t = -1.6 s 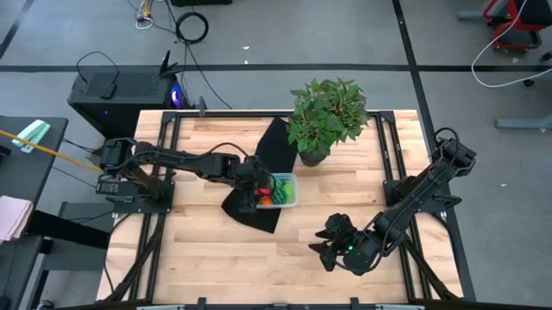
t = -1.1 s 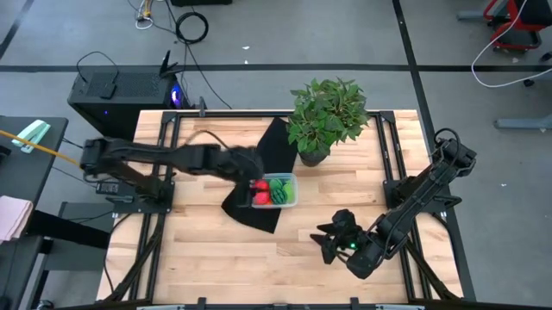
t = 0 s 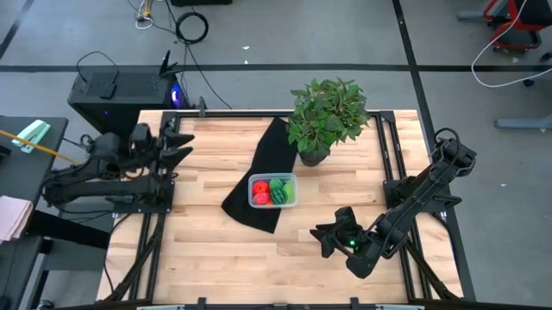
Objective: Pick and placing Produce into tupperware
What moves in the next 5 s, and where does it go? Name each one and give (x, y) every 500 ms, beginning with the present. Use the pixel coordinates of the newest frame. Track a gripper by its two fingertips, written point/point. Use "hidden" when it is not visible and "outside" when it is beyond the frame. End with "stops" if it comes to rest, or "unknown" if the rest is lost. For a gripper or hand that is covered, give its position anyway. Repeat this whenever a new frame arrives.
robot's left gripper: (195, 136)/(193, 147) (193, 151)/(191, 158) (205, 161)/(204, 165) (212, 171)/(210, 175) (211, 169)/(210, 172) (211, 165)/(210, 167) stops
robot's right gripper: (311, 230)/(317, 226) (309, 227)/(314, 225) (307, 229)/(312, 227) (302, 226)/(306, 223) (299, 212)/(299, 212) (335, 177)/(335, 177) (347, 173)/(347, 173) (341, 179)/(341, 179) (342, 172)/(342, 172) (353, 162)/(353, 162) (368, 158)/(368, 158)

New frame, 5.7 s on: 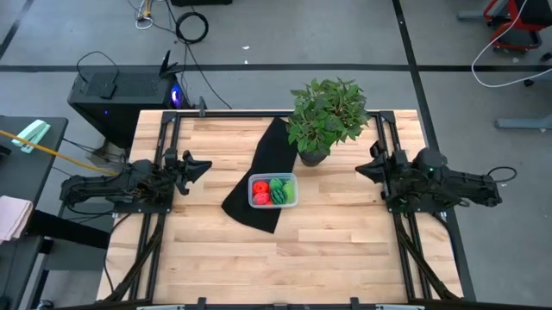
robot's left gripper: (212, 164)/(212, 165) (212, 164)/(212, 165) (212, 164)/(212, 165) (212, 164)/(212, 165) (213, 169)/(213, 169) (214, 186)/(214, 186) stops
robot's right gripper: (355, 168)/(355, 168) (354, 164)/(354, 164) (347, 171)/(347, 171) (339, 180)/(339, 180) stops

